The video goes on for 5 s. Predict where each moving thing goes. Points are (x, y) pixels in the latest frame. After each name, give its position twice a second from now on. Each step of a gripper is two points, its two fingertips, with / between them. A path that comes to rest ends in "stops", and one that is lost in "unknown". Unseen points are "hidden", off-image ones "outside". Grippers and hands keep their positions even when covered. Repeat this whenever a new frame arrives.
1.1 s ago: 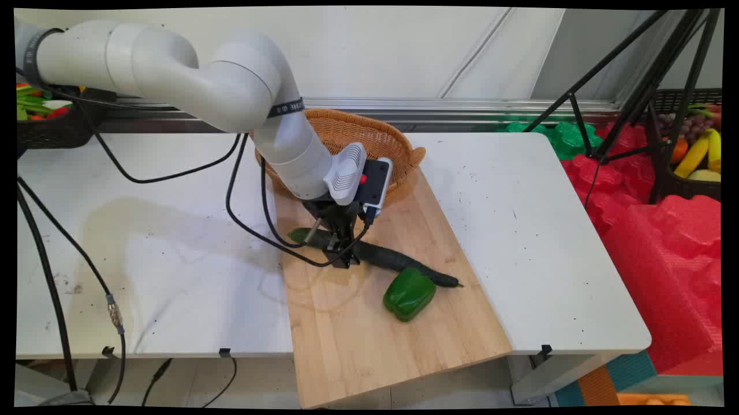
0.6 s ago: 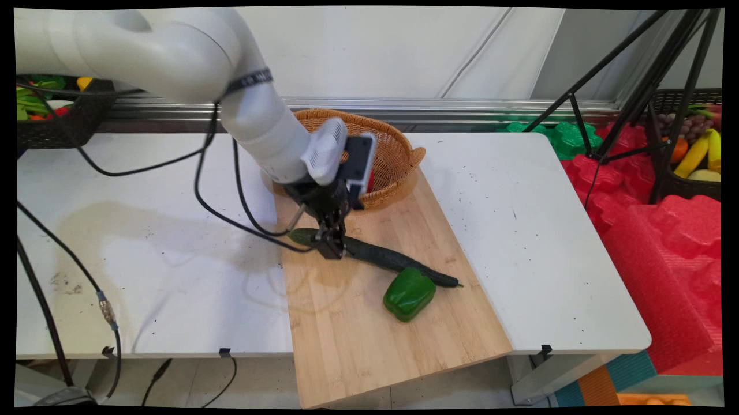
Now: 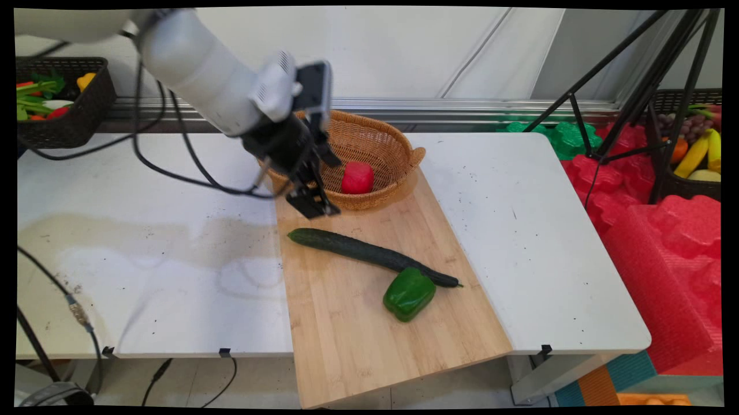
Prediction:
brown kiwi fruit: hidden (313, 163) (313, 163) (313, 163) (313, 163) (313, 163) (313, 163) (312, 159) (313, 146) (324, 132) (329, 146)
black robot gripper: (335, 213)/(338, 165) (306, 163)/(294, 121) (290, 131)/(274, 99) (289, 127)/(278, 108) (300, 139)/(295, 126) (318, 157)/(309, 144) (326, 169)/(311, 154) (325, 166)/(308, 153) (324, 155)/(308, 140) (326, 147)/(318, 124) (324, 164)/(322, 135)

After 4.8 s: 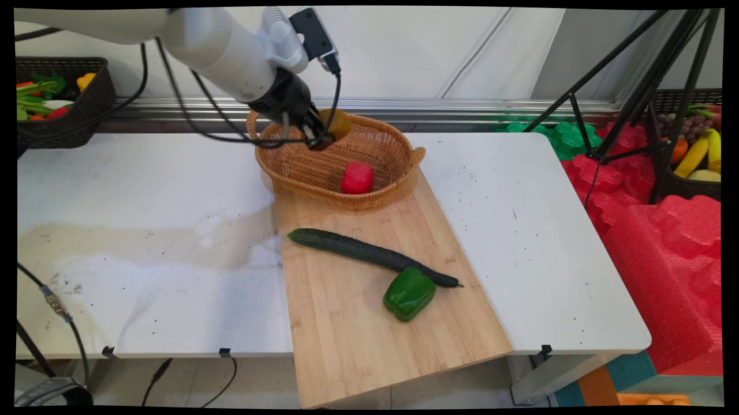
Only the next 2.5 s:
brown kiwi fruit: (330, 123) (327, 180) (324, 236) (327, 277) (336, 300) (337, 307)
black robot gripper: (327, 142)/(323, 114) (319, 198)/(321, 167) (311, 254)/(319, 220) (313, 295)/(324, 262) (321, 317)/(332, 285) (322, 327)/(335, 288)

